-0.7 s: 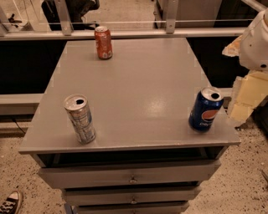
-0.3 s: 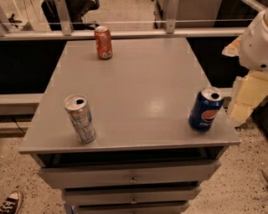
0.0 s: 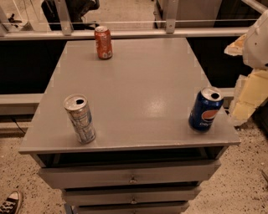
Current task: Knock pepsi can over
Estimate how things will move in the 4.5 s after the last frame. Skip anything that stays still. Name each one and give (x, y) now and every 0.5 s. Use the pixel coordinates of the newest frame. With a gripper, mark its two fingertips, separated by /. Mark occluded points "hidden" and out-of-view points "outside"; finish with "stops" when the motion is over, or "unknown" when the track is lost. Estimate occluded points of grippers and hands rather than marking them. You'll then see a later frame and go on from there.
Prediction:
blue pepsi can: (206, 110) (206, 110) (206, 110) (206, 110) (197, 108) (181, 103) (161, 96) (145, 84) (147, 81) (148, 80)
robot gripper: (225, 51)/(232, 122) (234, 63)/(236, 127) (225, 71)/(224, 129) (207, 77)/(204, 131) (191, 79)/(187, 130) (173, 73)/(167, 123) (153, 59)/(141, 105) (142, 52)/(127, 96) (158, 50)/(147, 95) (174, 48)/(167, 95)

